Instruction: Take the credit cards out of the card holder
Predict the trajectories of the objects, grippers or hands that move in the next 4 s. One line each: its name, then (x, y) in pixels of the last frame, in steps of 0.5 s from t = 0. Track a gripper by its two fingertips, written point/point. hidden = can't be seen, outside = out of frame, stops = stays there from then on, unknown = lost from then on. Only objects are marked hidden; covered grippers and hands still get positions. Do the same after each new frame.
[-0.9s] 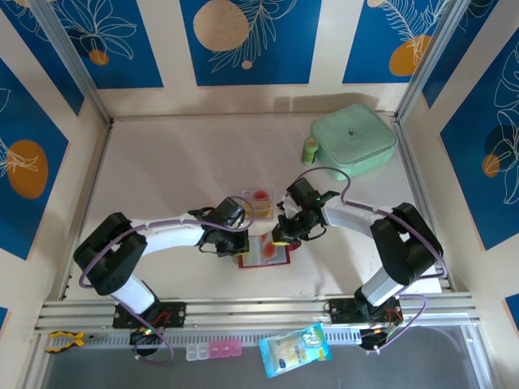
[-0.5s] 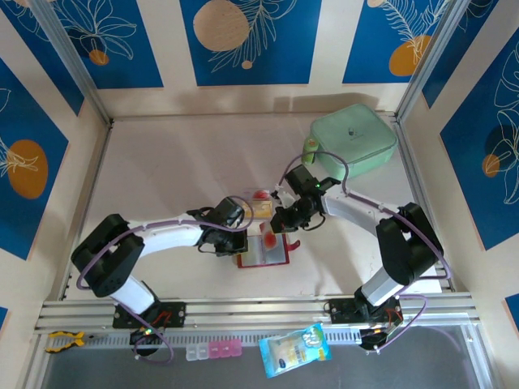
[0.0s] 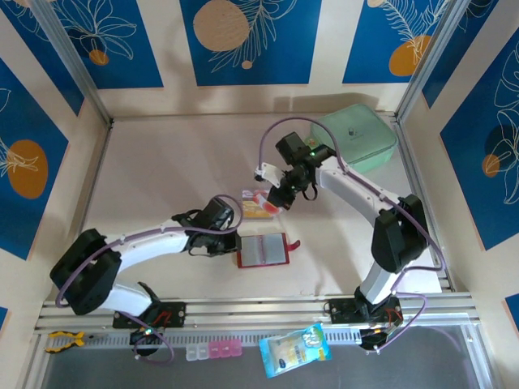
red and white credit card: (268, 203) (258, 186) (258, 190) (257, 195) stops
robot's left gripper: (236, 248)/(239, 247) (225, 249)/(229, 248) (222, 249)/(225, 247) (200, 234)/(226, 227) (174, 203)/(203, 204) (155, 190)/(184, 193) (151, 187)/(180, 188) (156, 184)/(184, 187) (155, 183)/(183, 186)
robot's right gripper: (272, 202)/(272, 202) (262, 183)/(262, 183) (264, 188)/(264, 185) (282, 195)/(292, 177) (307, 204)/(331, 196) (322, 184)/(348, 182) (327, 185)/(352, 183) stops

